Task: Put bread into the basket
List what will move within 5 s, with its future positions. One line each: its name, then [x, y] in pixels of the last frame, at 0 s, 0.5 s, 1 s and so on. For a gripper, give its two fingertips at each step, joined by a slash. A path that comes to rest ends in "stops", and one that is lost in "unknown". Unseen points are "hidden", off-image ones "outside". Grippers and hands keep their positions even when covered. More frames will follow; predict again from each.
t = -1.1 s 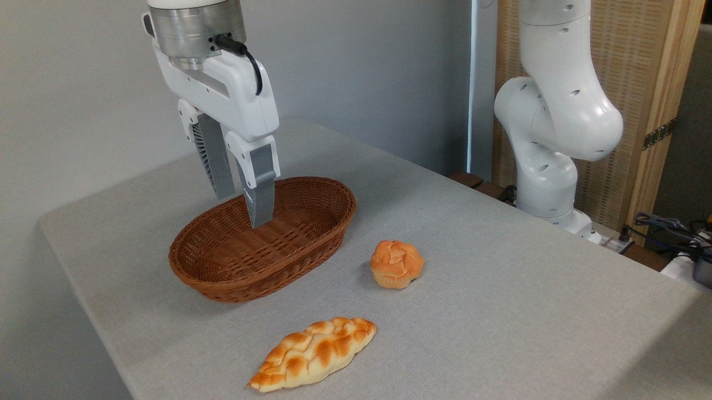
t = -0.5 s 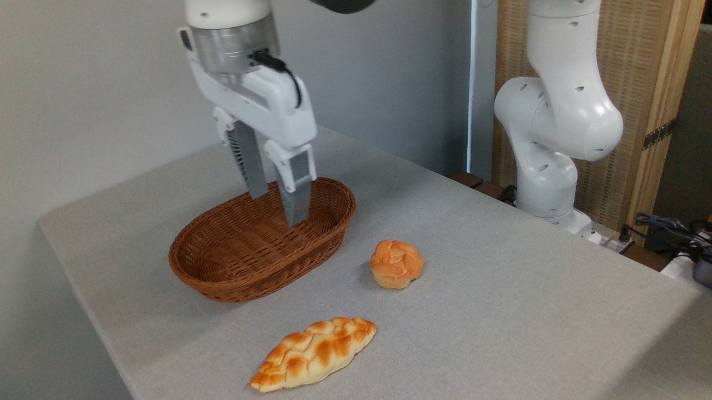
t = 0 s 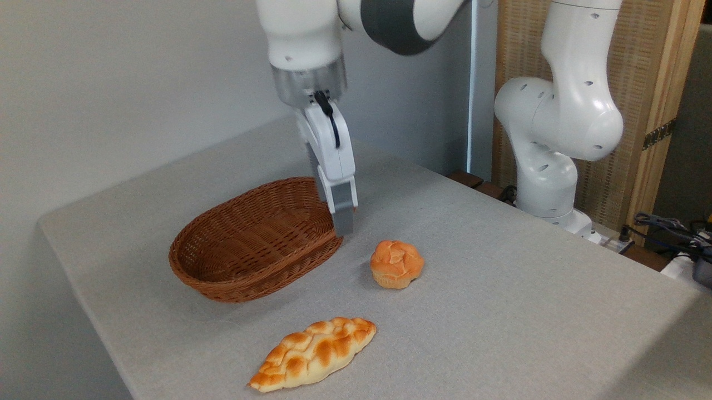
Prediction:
round orange bread roll: [396, 264] [396, 264] [397, 264] [398, 263] [392, 259] [386, 254] [360, 244] [285, 221] [220, 241] [215, 244] [212, 248]
robot gripper: [344, 234]/[327, 203] [376, 265]/[379, 226] [384, 270]/[390, 232] [389, 276]/[395, 240] [385, 264]/[391, 237] [382, 253]/[387, 234] [358, 240]/[363, 223] [283, 213]/[280, 200] [221, 233]/[218, 219] [233, 241]/[225, 217] [243, 244]/[227, 214]

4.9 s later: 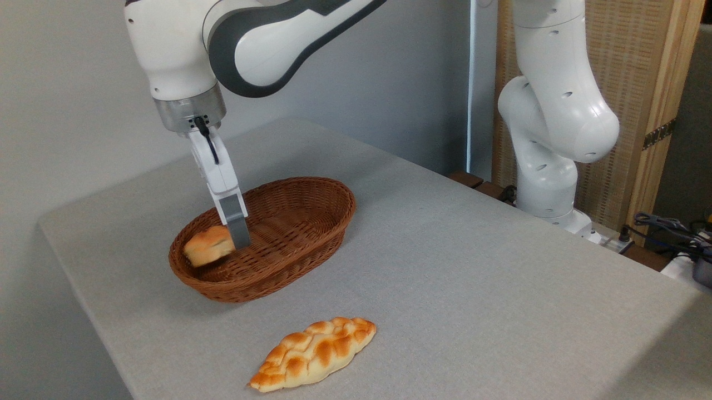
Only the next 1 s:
robot gripper: [243, 247]/[230, 216] [246, 234]/[216, 207] [284, 214]/[247, 190]

